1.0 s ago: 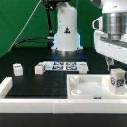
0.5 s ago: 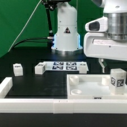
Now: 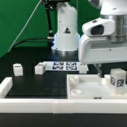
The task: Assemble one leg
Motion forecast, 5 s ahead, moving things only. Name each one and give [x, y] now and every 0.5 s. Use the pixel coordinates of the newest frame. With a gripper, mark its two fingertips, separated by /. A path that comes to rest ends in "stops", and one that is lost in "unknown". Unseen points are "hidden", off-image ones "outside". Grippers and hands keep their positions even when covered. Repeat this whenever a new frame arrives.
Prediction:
gripper: [104, 77]/outside [106, 78]/[126, 75] [112, 77]/[121, 76] [112, 76]/[123, 77] [115, 76]/[122, 78] [114, 75]/[125, 80] [108, 77]/outside [107, 79]/outside [109, 80]/[126, 78] [112, 79]/[122, 78] [110, 78]/[121, 79]

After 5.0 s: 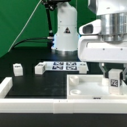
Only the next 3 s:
white table leg with marker tags: [115, 82] [117, 82] stops
gripper: [110, 78]/[121, 79] [112, 77]/[119, 80] [114, 77]/[119, 81] [110, 76]/outside [105, 79]/outside [106, 80]/outside [112, 79]/[123, 78]

